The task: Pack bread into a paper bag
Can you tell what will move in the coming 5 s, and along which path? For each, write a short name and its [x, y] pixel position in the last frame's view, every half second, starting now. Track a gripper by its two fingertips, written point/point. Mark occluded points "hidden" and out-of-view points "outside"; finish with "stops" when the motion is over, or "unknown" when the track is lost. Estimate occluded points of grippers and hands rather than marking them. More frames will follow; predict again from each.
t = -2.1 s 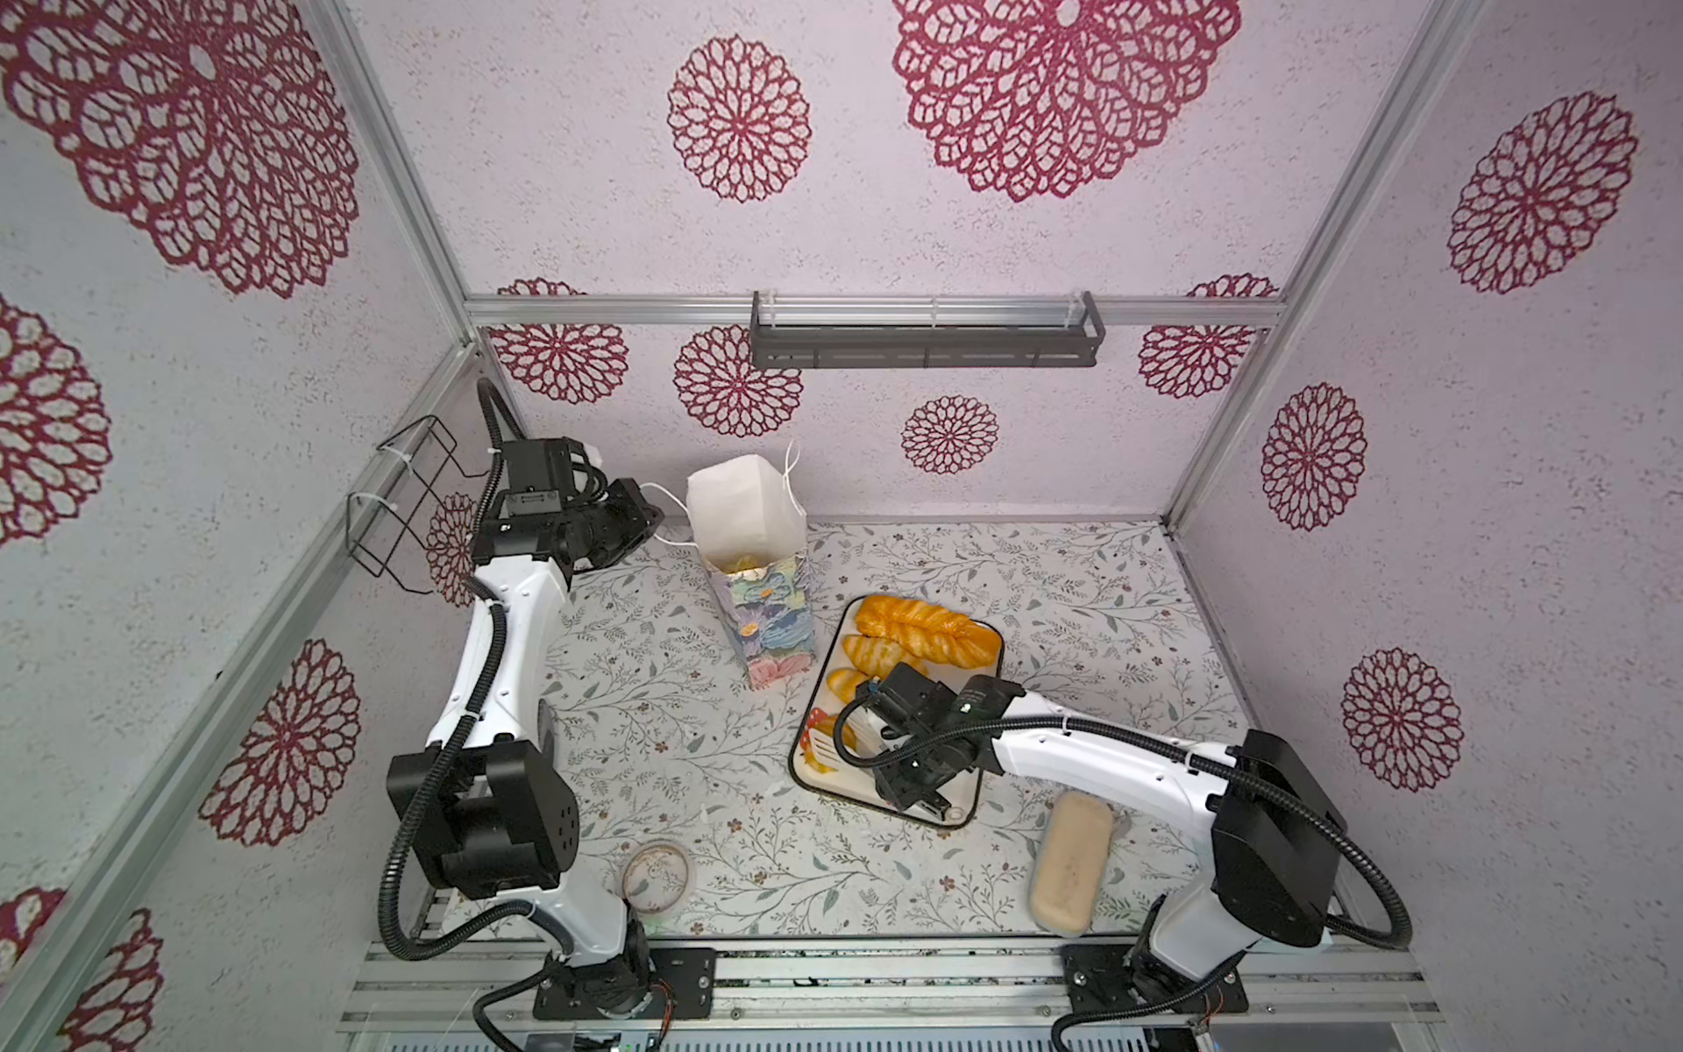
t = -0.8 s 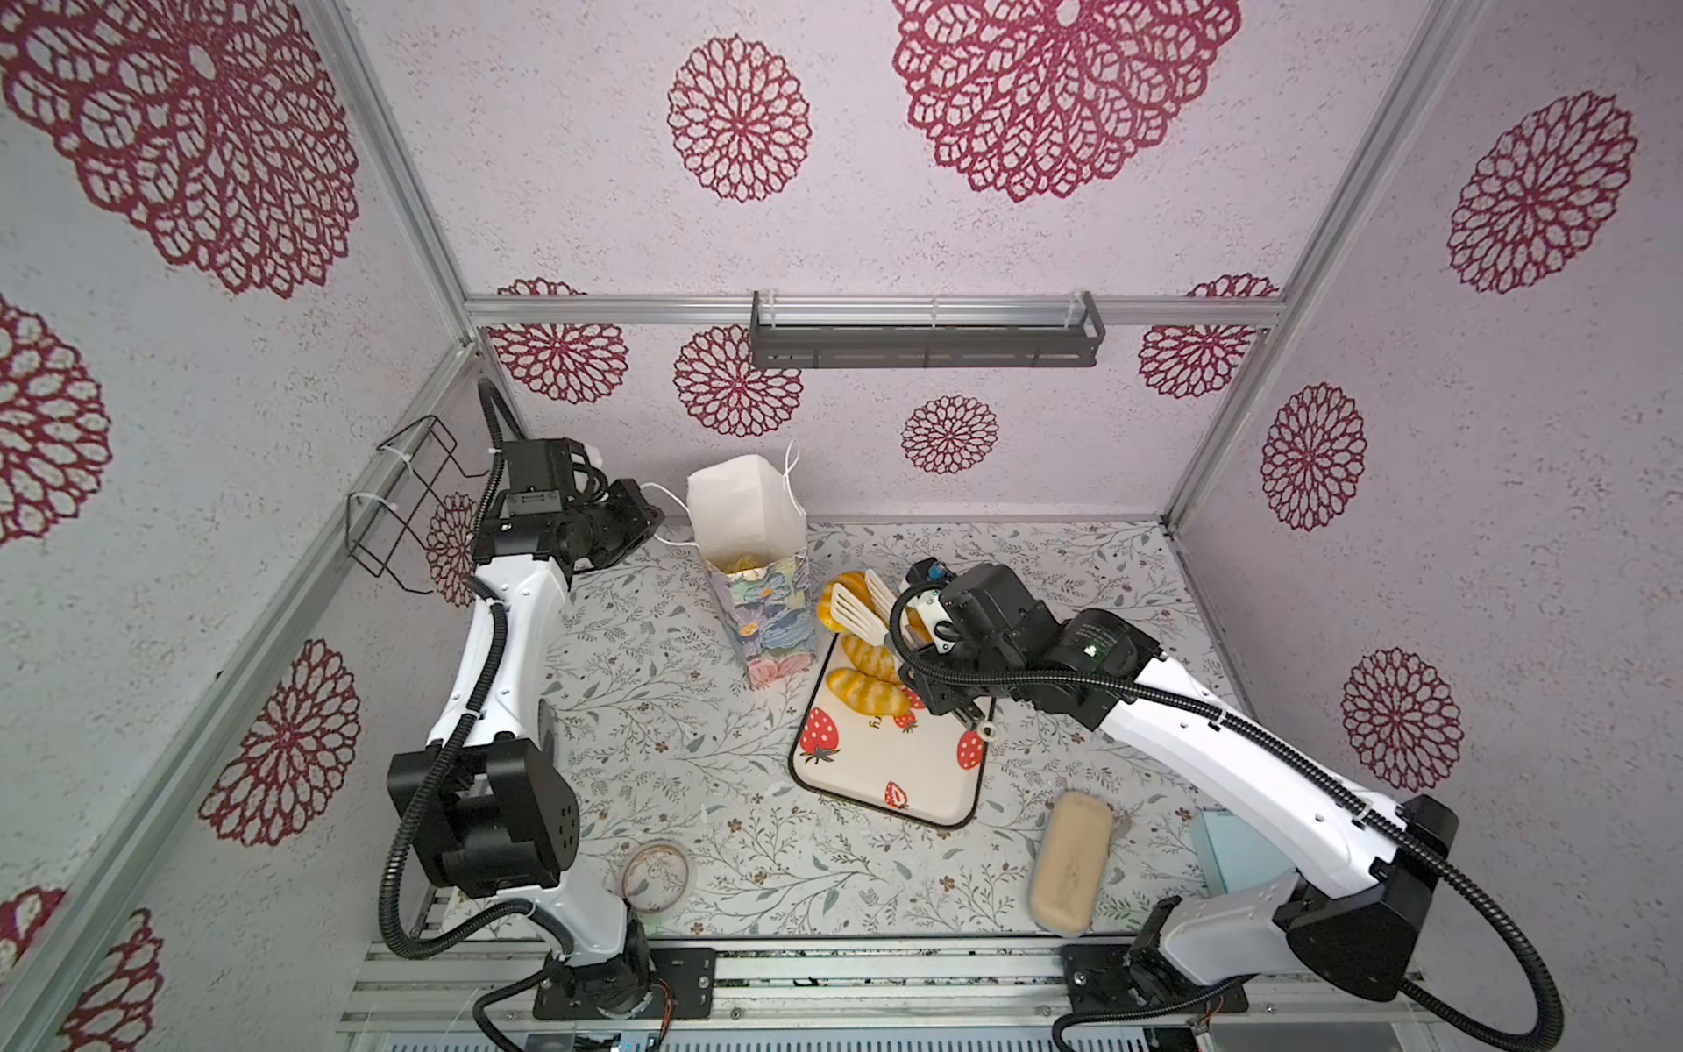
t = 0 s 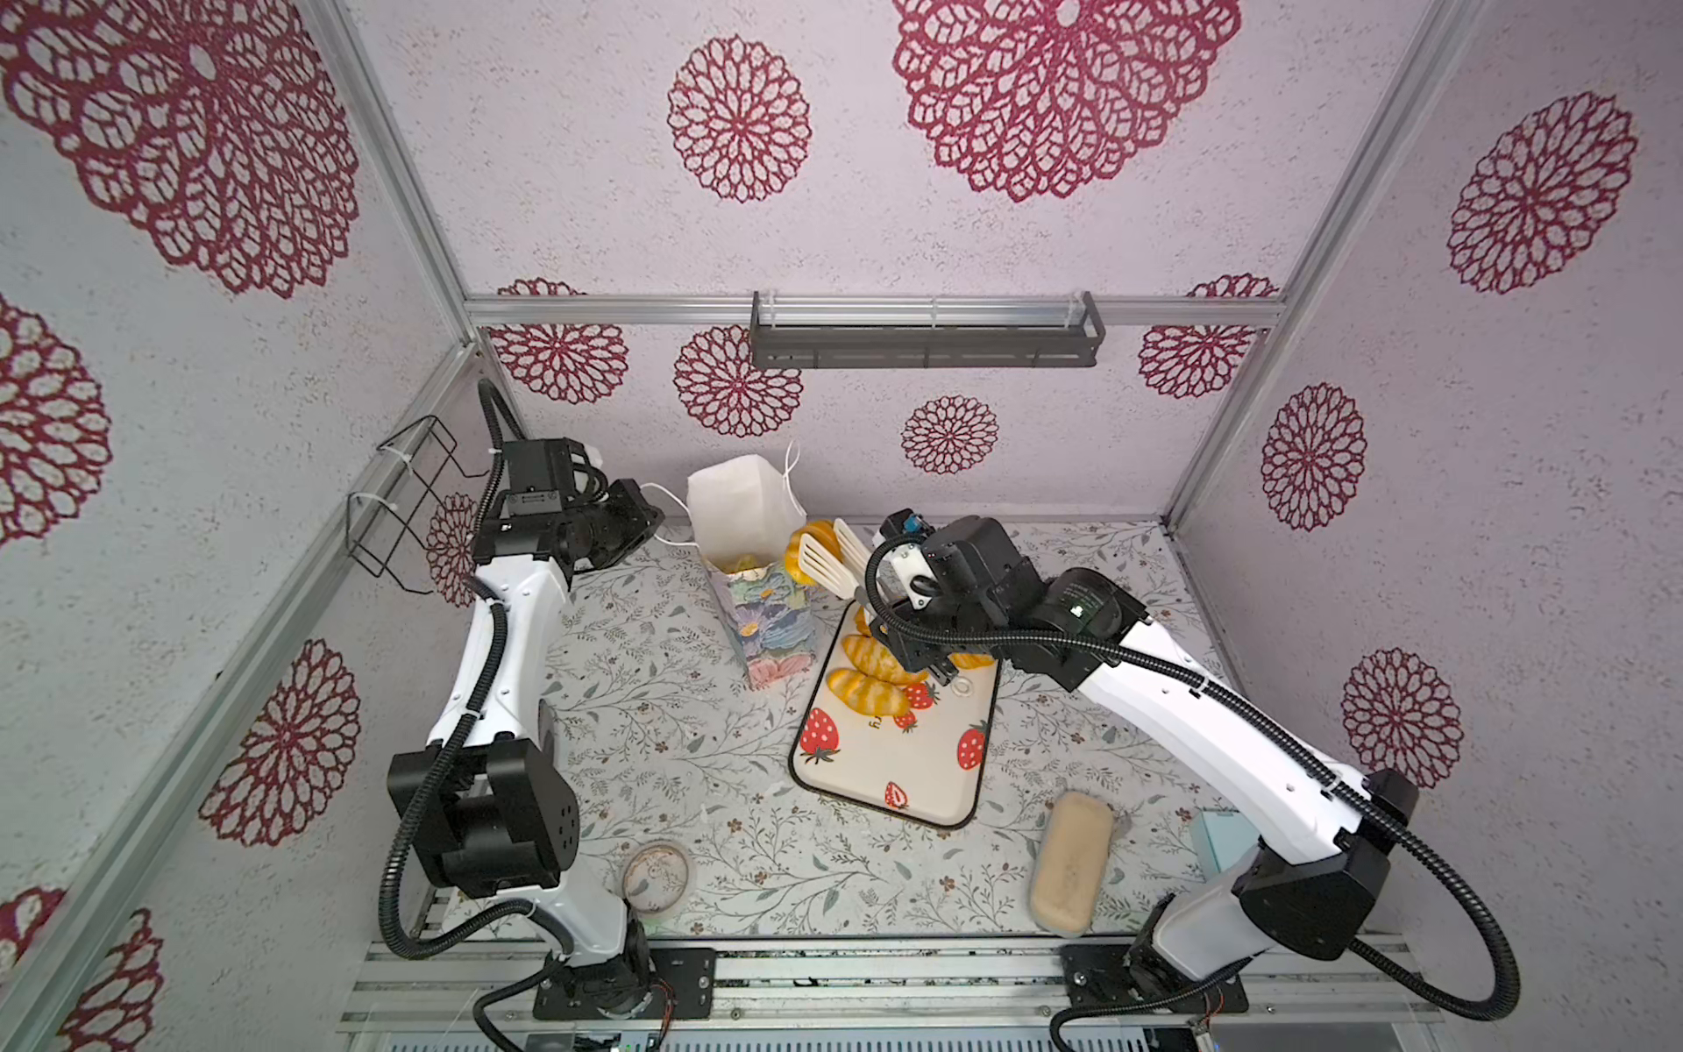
round golden bun: [815, 552] [765, 513] [734, 484] [747, 487] [757, 489] hidden hidden hidden hidden hidden hidden
robot's right gripper: [874, 628]/[897, 617] [829, 587]/[851, 576] [795, 552]/[817, 542] [804, 554]/[826, 544] [803, 552]/[833, 540] [799, 551]/[832, 538] [796, 548]/[829, 535] [811, 541]/[846, 526] [845, 540]/[882, 524] [905, 563]/[944, 549] [936, 632]/[974, 620]

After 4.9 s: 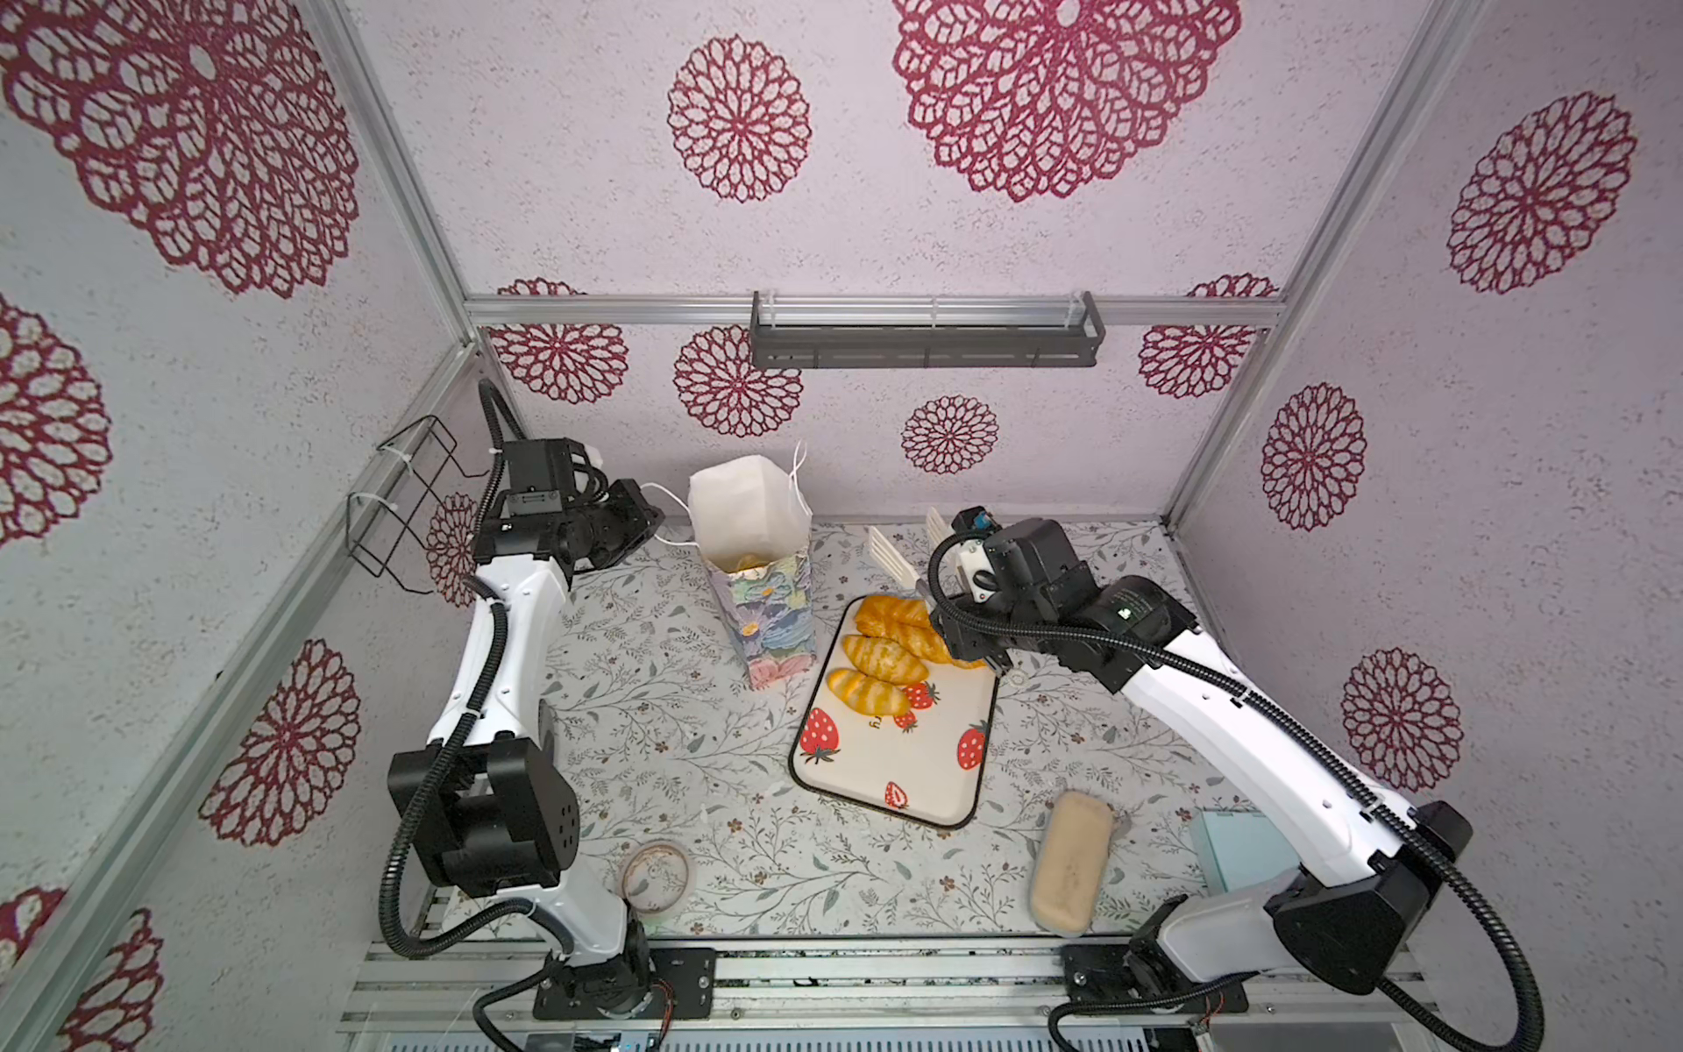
robot's right gripper: [934, 620]/[971, 607] [936, 684]/[972, 674] [935, 724]/[970, 713] [931, 748]/[964, 737] [924, 758]/[956, 747] [915, 786]/[947, 770] [921, 782]/[953, 764] [908, 755]/[940, 737] [903, 751]/[932, 733] [906, 750]/[929, 736] [916, 736]/[936, 723]

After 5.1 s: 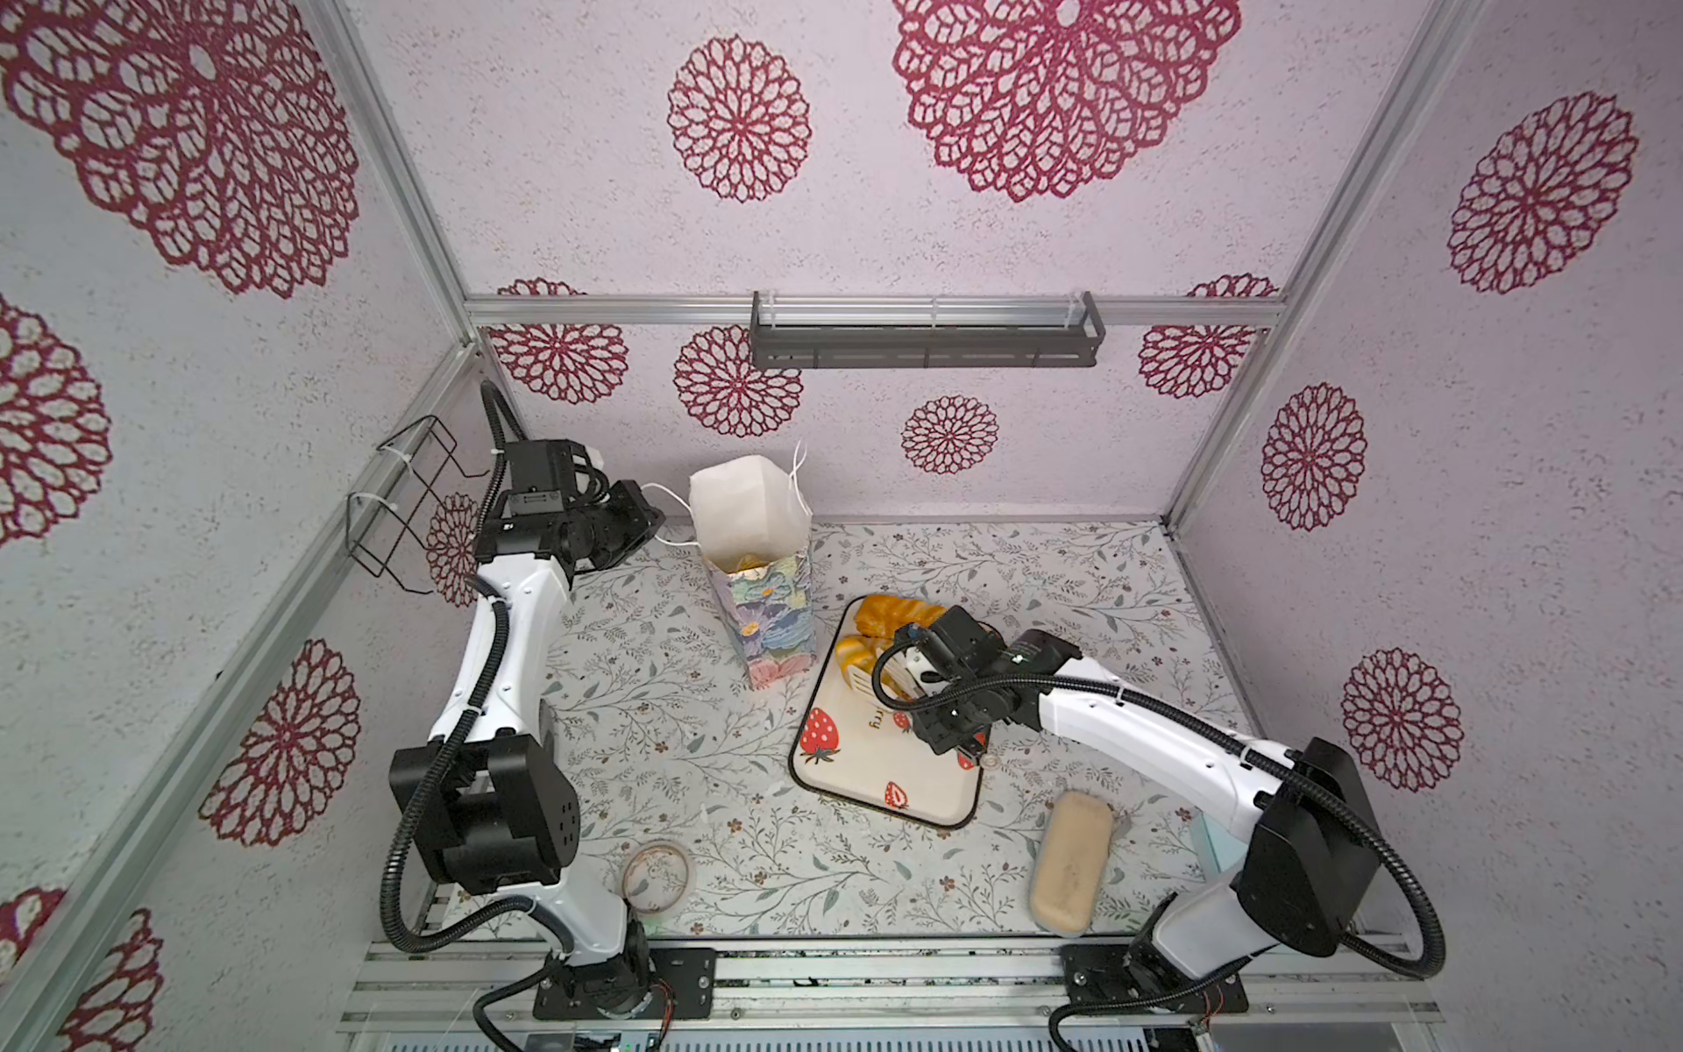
striped oblong bread roll: [870, 665] [865, 626] [870, 579] [842, 536] [808, 501] [767, 483] [743, 489] [737, 489] [744, 550] [747, 563] [749, 571]
robot's right gripper: [918, 732]/[939, 720] [919, 696]/[941, 684] [925, 660]/[948, 648] [909, 618]/[932, 606] [874, 592]/[897, 580] [826, 567]/[847, 556] [805, 566]/[825, 556] [797, 568]/[819, 557] [794, 568]/[823, 553] [798, 569]/[828, 554] [851, 579]/[884, 563]

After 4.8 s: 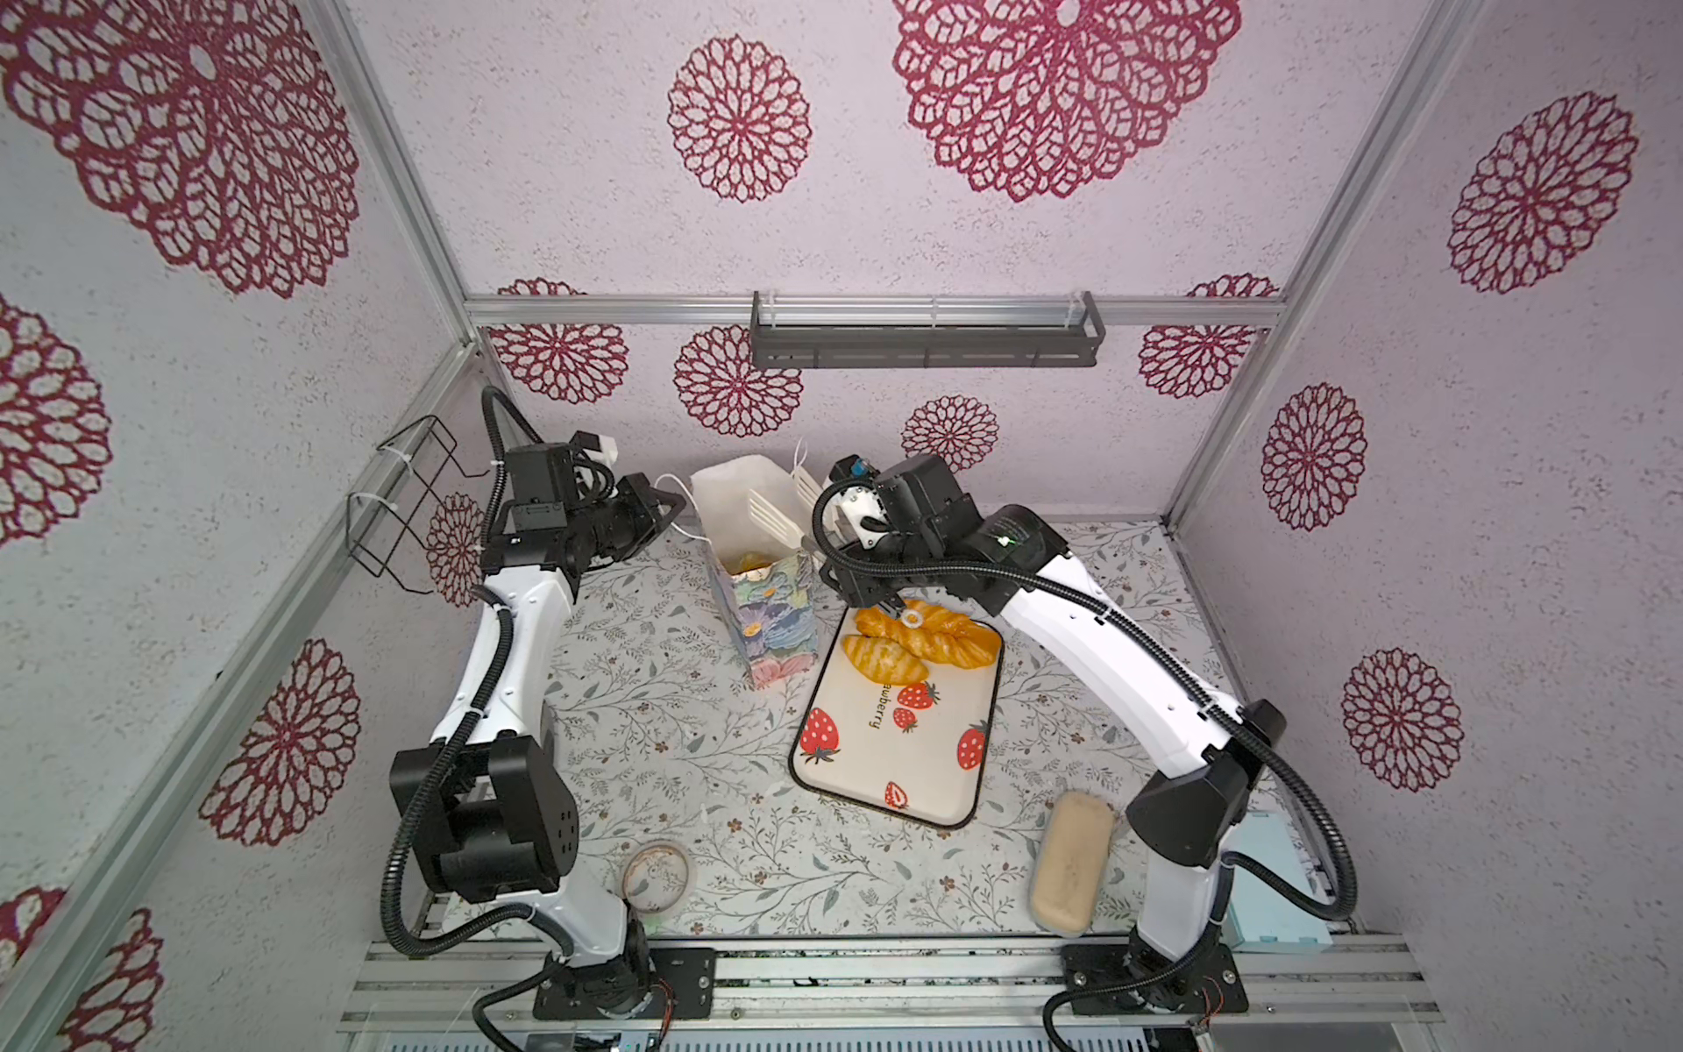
robot's right gripper: [824, 574]/[855, 558] [890, 625]/[923, 609] [929, 705]/[961, 691] [947, 725]/[980, 712] [944, 723]/[976, 714] [941, 721]/[972, 714] [934, 733]/[963, 725] [923, 760]/[953, 748] [911, 713]/[943, 700] stops

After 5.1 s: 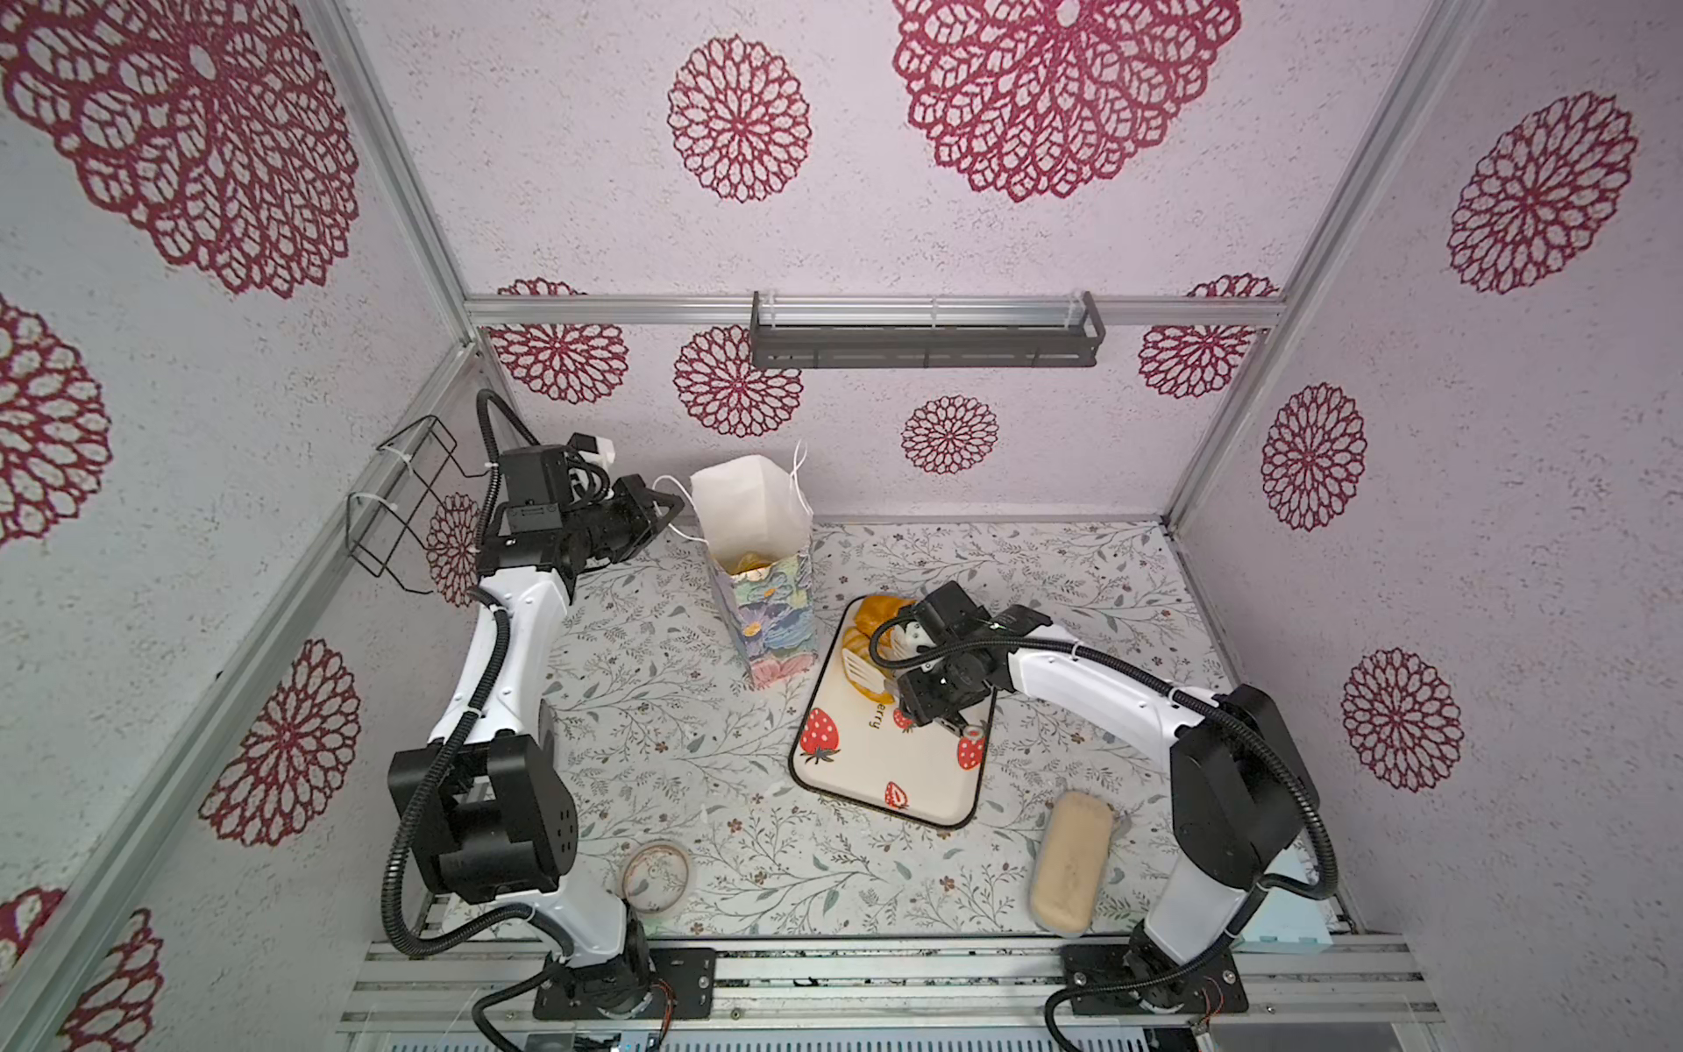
golden croissant: [868, 665] [868, 665] [870, 659] [871, 651] [874, 641] [878, 631] [878, 589] [872, 541] [824, 503] [772, 483] [747, 495]
robot's right gripper: [903, 712]/[934, 700] [891, 703]/[922, 691] [894, 709]/[925, 696] [895, 714]/[926, 701] [902, 711]/[924, 701] [918, 689]/[938, 681] [921, 657]/[941, 649] [918, 619]/[939, 611] [877, 575]/[898, 566] [819, 551]/[841, 542] [797, 565]/[818, 555]

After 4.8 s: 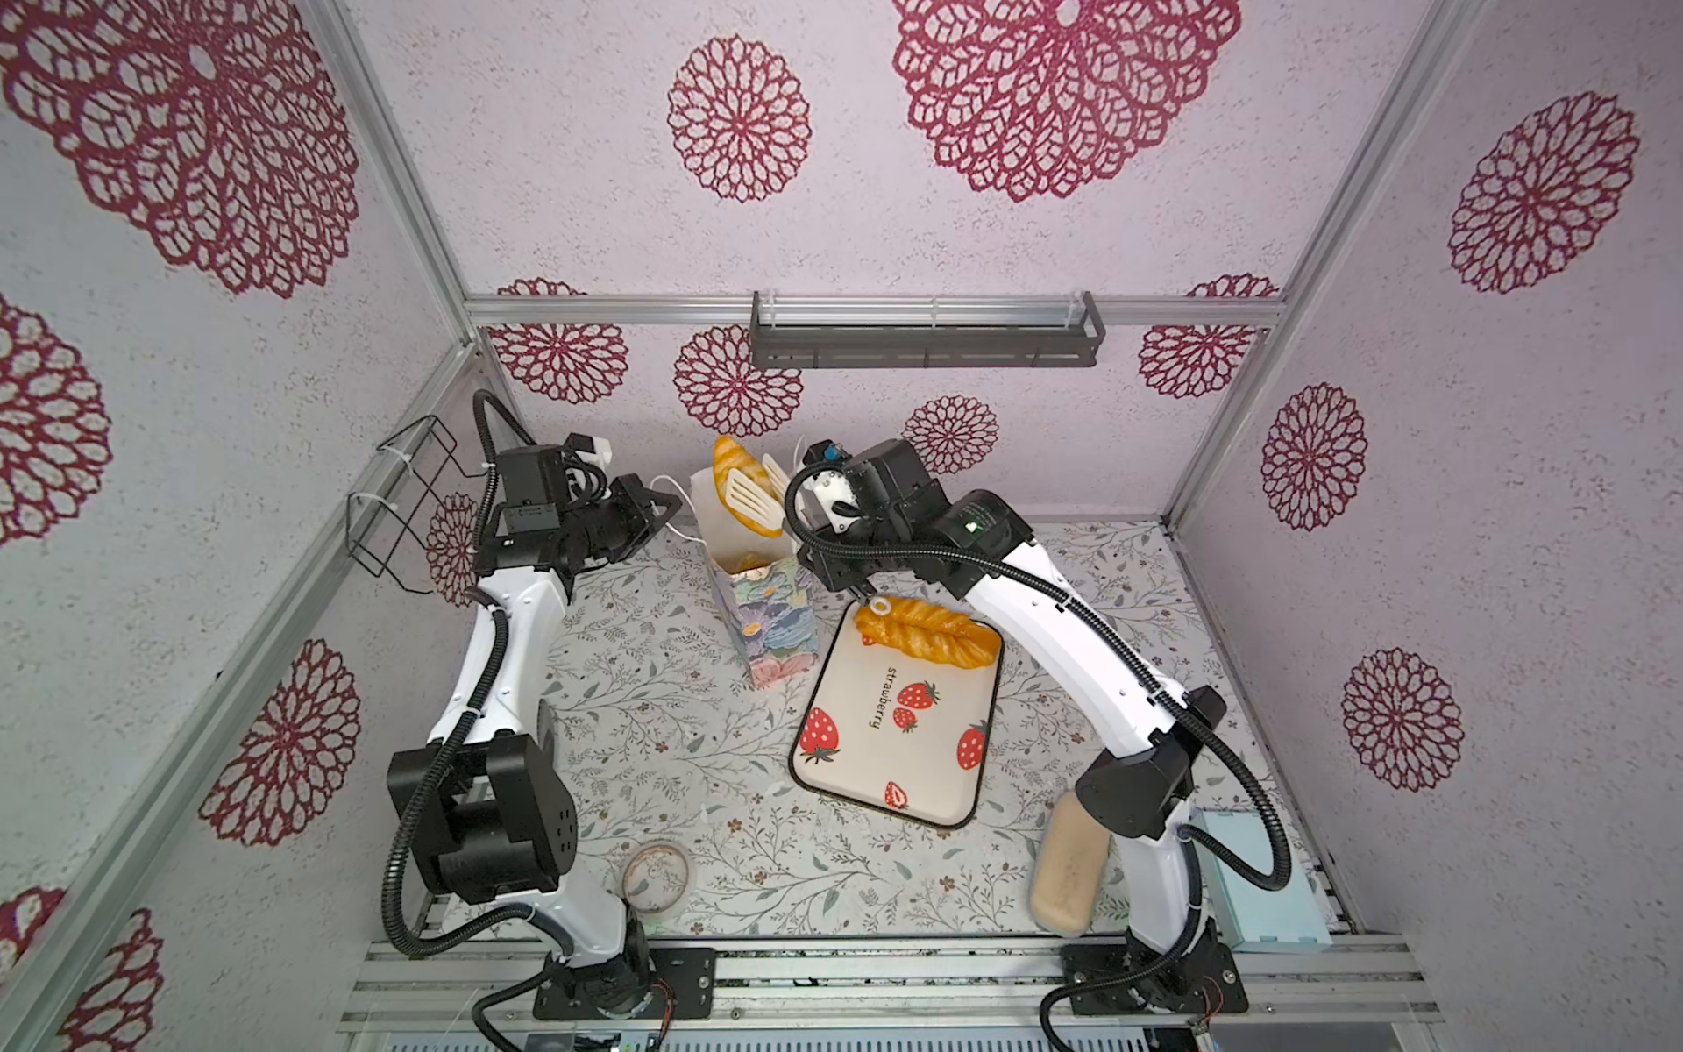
golden croissant: [747, 487] [747, 508] [763, 523] [771, 554] stops
robot's right gripper: [801, 557]/[821, 548] [797, 570]/[821, 559] [805, 567]/[837, 553] [814, 563]/[848, 549] [872, 557]/[909, 542] [925, 603]/[962, 590] [935, 644]/[970, 630] [939, 666]/[972, 649] [930, 686]/[960, 667] stops

